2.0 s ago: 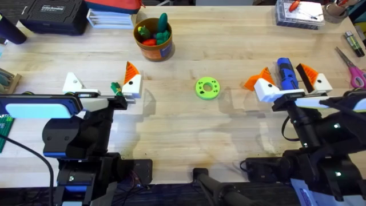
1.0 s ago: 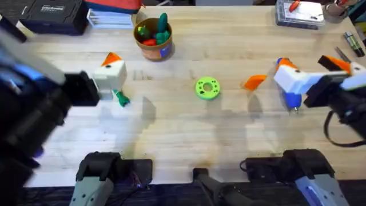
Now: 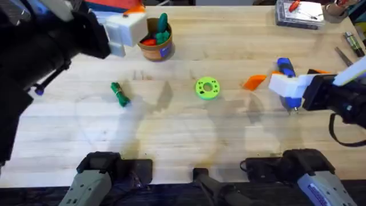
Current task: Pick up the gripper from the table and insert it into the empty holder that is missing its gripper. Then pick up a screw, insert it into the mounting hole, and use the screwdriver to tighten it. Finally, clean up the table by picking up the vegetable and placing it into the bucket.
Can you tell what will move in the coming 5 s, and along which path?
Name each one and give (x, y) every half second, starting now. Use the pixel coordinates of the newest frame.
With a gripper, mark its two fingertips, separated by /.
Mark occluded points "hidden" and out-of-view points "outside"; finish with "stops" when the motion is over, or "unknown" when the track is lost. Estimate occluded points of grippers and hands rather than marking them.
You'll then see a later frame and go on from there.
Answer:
left gripper: (57, 0)/(141, 3) (58, 4)/(144, 15) (64, 15)/(147, 30) (86, 51)/(154, 63) (98, 62)/(158, 71) (106, 67)/(160, 77) (116, 69)/(167, 85) (137, 73)/(182, 104) stops
right gripper: (273, 72)/(309, 70) (273, 92)/(309, 92) (273, 109)/(309, 109) (273, 109)/(309, 109) (273, 109)/(309, 109) (273, 109)/(309, 109) (273, 109)/(309, 109) (273, 109)/(309, 109) (273, 109)/(309, 109) (268, 81)/(301, 80) (261, 92)/(289, 86)

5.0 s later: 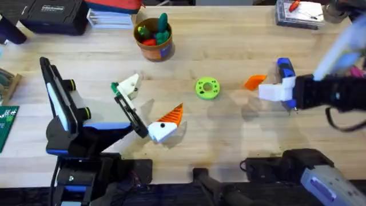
orange gripper finger: (255, 82) (255, 82) (255, 82) (255, 82) (266, 68) (235, 70) (206, 77) (176, 84) (157, 87) (155, 86) (152, 86)
right gripper: (261, 92)/(289, 86) (250, 89)/(272, 74) (250, 89)/(269, 72) (256, 84)/(259, 80) (266, 70)/(269, 67) (234, 72)/(236, 69) (204, 78)/(206, 78) (174, 84)/(176, 87) (155, 87)/(158, 92) (153, 86)/(156, 91) (151, 85)/(154, 90)

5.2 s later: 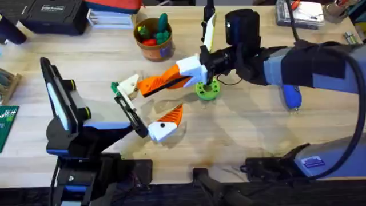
orange gripper finger: (151, 85) (149, 84) (138, 81) (138, 81) (138, 81) (140, 82) (142, 83) (144, 84) stops
left gripper: (137, 74)/(183, 103) (137, 73)/(182, 102) (131, 72)/(178, 96) (131, 72)/(178, 96) (132, 72)/(179, 97) (137, 73)/(180, 99) (146, 75)/(181, 101) (155, 77)/(182, 102) (160, 78)/(183, 103) stops
right gripper: (150, 85)/(153, 89) (149, 83)/(151, 88) (137, 80)/(140, 84) (136, 80)/(138, 85) (135, 80)/(138, 85) (139, 73)/(144, 80) (150, 57)/(159, 67) (162, 40)/(175, 55) (181, 52)/(195, 59) (194, 86)/(208, 79) (198, 93)/(206, 88)

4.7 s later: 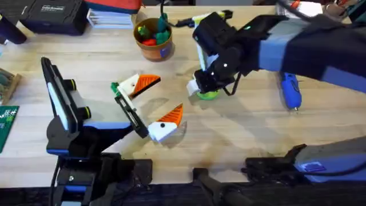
right gripper: (195, 93)/(209, 85) (200, 93)/(204, 90) (200, 93)/(203, 91) (197, 65)/(200, 62) (160, 56)/(163, 54) (146, 70)/(149, 68) (132, 84)/(134, 82) (132, 84)/(134, 82) (132, 85)/(134, 83) (127, 95)/(140, 82) (153, 88)/(171, 71)

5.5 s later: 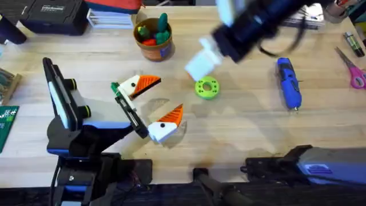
orange gripper finger: (145, 85) (149, 89) (154, 93) (156, 96) stops
small black screw: (133, 85) (137, 90) (140, 95) (142, 98) stops
blue electric screwdriver: (289, 84) (289, 84) (289, 84) (289, 84) (289, 84) (289, 84) (289, 84) (289, 85) (319, 60) (291, 39) (230, 32)
left gripper: (161, 79)/(183, 104) (164, 83)/(179, 99) (168, 87)/(175, 94) (170, 90)/(172, 92) stops
right gripper: (188, 76)/(210, 57) (206, 82)/(223, 61) (225, 88)/(237, 64) (252, 70)/(273, 57) (266, 71)/(288, 62) (276, 71)/(297, 66) (277, 72)/(295, 68) (278, 73)/(293, 70) (312, 44)/(328, 42) (289, 17)/(306, 12) (226, 10)/(243, 1)

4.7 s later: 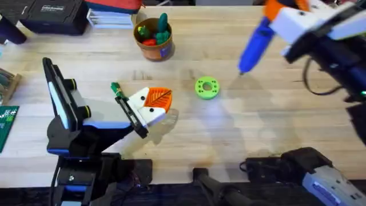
blue electric screwdriver: (264, 31) (206, 33) (149, 34) (138, 36) (132, 38) (130, 39) (131, 36) (136, 24) (206, 44) (264, 62) (269, 67)
right gripper: (266, 7)/(282, 0) (199, 13)/(218, 1) (132, 18)/(153, 2) (122, 24)/(142, 6) (115, 28)/(135, 9) (113, 31)/(132, 10) (113, 27)/(134, 8) (116, 7)/(141, 0) (191, 33)/(211, 27) (253, 57)/(268, 52) (257, 66)/(273, 62)

